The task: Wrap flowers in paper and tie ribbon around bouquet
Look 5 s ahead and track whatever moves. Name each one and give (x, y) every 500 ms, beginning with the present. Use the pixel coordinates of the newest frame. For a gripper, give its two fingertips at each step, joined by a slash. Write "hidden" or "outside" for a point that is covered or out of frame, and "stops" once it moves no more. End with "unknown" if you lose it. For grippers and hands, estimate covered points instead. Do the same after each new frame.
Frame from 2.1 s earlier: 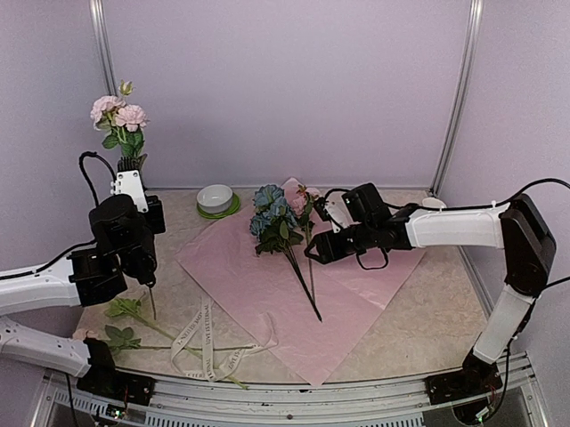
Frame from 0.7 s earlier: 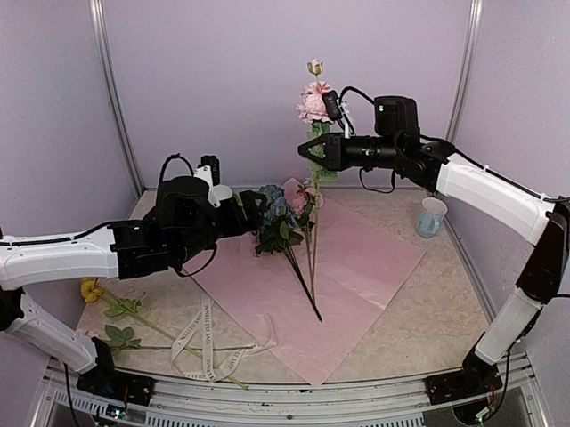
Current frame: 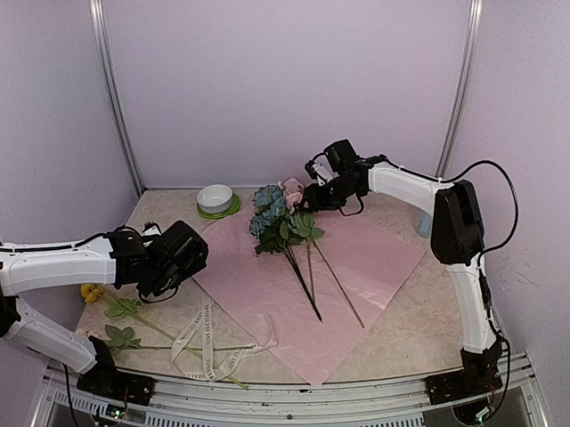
yellow flower stem: (141, 320) (141, 320) (141, 320) (142, 292) (148, 249) (173, 184) (186, 145) (141, 112) (187, 94) (228, 110) (265, 143)
cream printed ribbon: (214, 347) (214, 347) (214, 347) (211, 337) (208, 328) (206, 328) (198, 336) (183, 333) (181, 342) stops
robot's left gripper: (164, 276)/(194, 256) (141, 315)/(167, 291) (124, 331)/(148, 307) (144, 309)/(145, 308) (134, 249)/(135, 248) (184, 196)/(185, 196) (181, 175)/(182, 175) (131, 134)/(132, 134) (188, 99)/(189, 98) (260, 139)/(261, 139) (241, 167)/(267, 155)
robot's right gripper: (301, 208)/(314, 207) (315, 216)/(331, 214) (311, 221)/(326, 218) (314, 220)/(329, 216) (331, 210)/(348, 205) (294, 222)/(302, 207) (262, 237)/(265, 216) (263, 234)/(267, 214) (262, 232)/(267, 211) (251, 220)/(261, 200) (271, 207)/(271, 207)

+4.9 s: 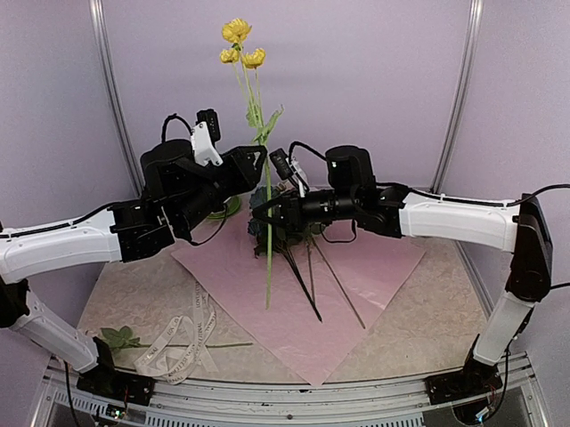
yellow flower stem: (256, 129) (293, 189) (299, 226) stops
pale peach rose stem: (138, 342) (138, 342) (138, 342) (138, 342) (137, 339) (131, 285) (136, 214) (138, 164) (143, 144) (151, 136) (161, 137)
robot's left gripper: (254, 154)/(264, 150) (182, 257)/(215, 238) (144, 323)/(171, 298) (123, 343)/(140, 311) (122, 348)/(139, 322) (130, 302)/(131, 301) (149, 234)/(150, 233) (156, 192)/(157, 192) (160, 154)/(161, 153) (177, 161)/(178, 160) (170, 174)/(190, 161)
robot's right gripper: (257, 212)/(257, 212) (304, 247)/(305, 246) (303, 250)/(315, 246) (300, 248)/(312, 244) (297, 245)/(308, 241) (298, 244)/(309, 238) (298, 244)/(309, 239) (296, 239)/(307, 233) (273, 221)/(283, 212) (199, 244)/(205, 220) (210, 238)/(210, 238)

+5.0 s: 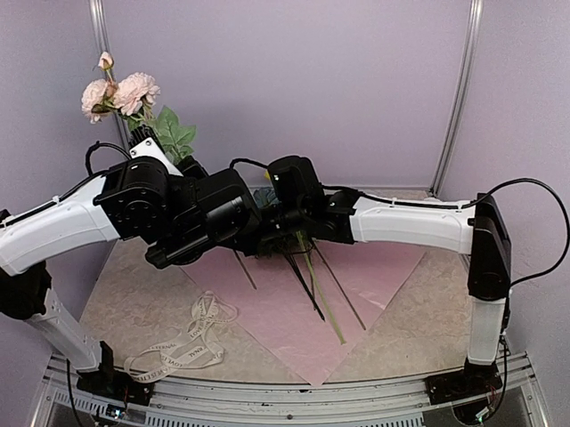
pale peach rose stem: (159, 138) (228, 112) (234, 98) (239, 114) (265, 155) (282, 188) (284, 203) (286, 213) stops
cream printed ribbon: (187, 342) (187, 342) (187, 342) (187, 342) (187, 342) (187, 342) (187, 342) (181, 336) (164, 321) (146, 305) (141, 302)
robot's left gripper: (170, 174)/(190, 161) (167, 181)/(209, 147) (119, 202)/(133, 158) (131, 156)/(148, 103) (157, 145)/(207, 133) (161, 164)/(199, 156) (195, 265)/(231, 267) (235, 333)/(246, 337) (196, 321)/(207, 321) (137, 269)/(145, 268) (148, 221)/(182, 219)
robot's right gripper: (210, 238)/(210, 238) (243, 206)/(243, 205) (248, 196)/(248, 196) (260, 202)/(261, 202) (302, 234)/(303, 234) (308, 245)/(308, 245) (301, 257)/(316, 253) (323, 253)/(339, 247) (330, 262)/(347, 256) (342, 263)/(358, 257) (336, 285)/(346, 281)

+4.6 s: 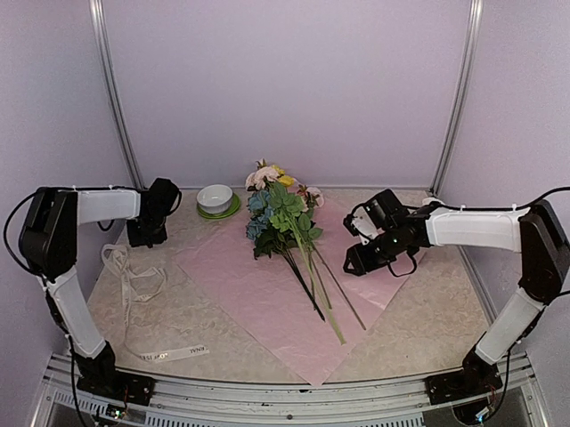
robot's left gripper: (135, 241)/(149, 240) (165, 233)/(200, 233) (205, 270)/(237, 279) (205, 270)/(237, 278) (204, 270)/(237, 278) (205, 272)/(238, 281) (201, 274)/(234, 283) (203, 265)/(237, 278) (229, 234)/(260, 244) (241, 221)/(270, 231) (232, 226)/(264, 237)
robot's right gripper: (344, 270)/(358, 265) (334, 288)/(342, 286) (328, 276)/(329, 276) (313, 276)/(318, 276) (331, 264)/(340, 264) (328, 307)/(331, 306) (316, 308)/(319, 307) (322, 275)/(324, 274) (316, 280)/(318, 279) (312, 272)/(314, 271) (336, 281)/(339, 280)

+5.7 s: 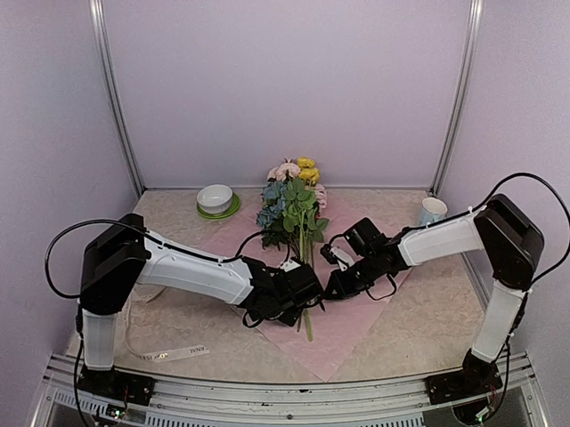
pink wrapping paper: (305, 271) (305, 271) (305, 271) (305, 271) (305, 269) (304, 263) (302, 257) (301, 255) (302, 252) stops
robot's left gripper: (261, 289)/(291, 306) (266, 270)/(296, 281) (247, 263)/(281, 275) (227, 260)/(265, 270) (223, 258)/(262, 268) (247, 282)/(274, 305) (278, 292)/(295, 329) (291, 308)/(292, 310) (284, 304)/(284, 304) (272, 303)/(272, 303) (271, 301)/(271, 301)
robot's right gripper: (324, 297)/(327, 296) (315, 297)/(318, 296) (320, 299)/(342, 283) (322, 383)/(338, 349) (325, 362)/(329, 355) (323, 339)/(323, 339) (315, 322)/(315, 322) (314, 317)/(314, 317) (312, 311)/(321, 294) (318, 309)/(327, 288) (319, 307)/(324, 292)

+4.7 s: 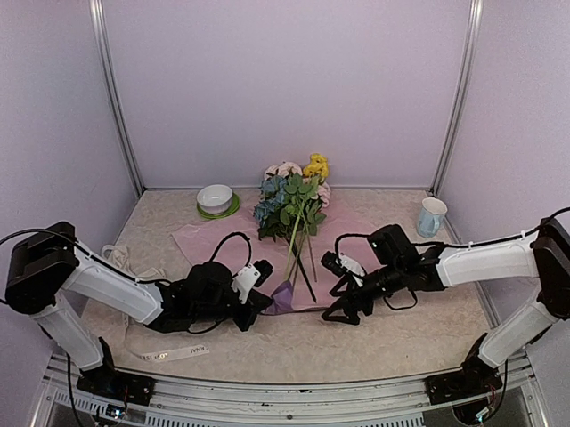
pink rose stem with bud: (305, 222) (306, 222) (306, 222) (308, 221) (309, 220) (310, 220) (309, 219) (309, 216) (312, 215) stops
yellow flower stem: (305, 215) (305, 215) (305, 215) (307, 215) (309, 215) (310, 215) (310, 216) (313, 217) (318, 216) stops
short pink flower stem: (315, 219) (316, 219) (316, 220) (317, 221) (319, 222) (320, 223) (320, 224) (323, 225) (327, 224) stops
robot's left gripper: (270, 301)/(270, 301) (271, 301)/(271, 301) (257, 284)/(277, 305) (259, 297)/(274, 322) (281, 305)/(281, 305) (284, 303)/(284, 303) (284, 302)/(284, 302) (280, 291)/(280, 291) (282, 287)/(282, 287) (282, 285)/(282, 285) (274, 271)/(285, 280)
robot's right gripper: (323, 318)/(330, 295) (314, 316)/(320, 298) (319, 309)/(319, 309) (329, 313)/(329, 313) (335, 309)/(336, 308) (325, 255)/(333, 249) (319, 260)/(319, 260) (309, 275)/(316, 276) (329, 255)/(348, 252) (334, 281)/(341, 278) (338, 283)/(338, 283)

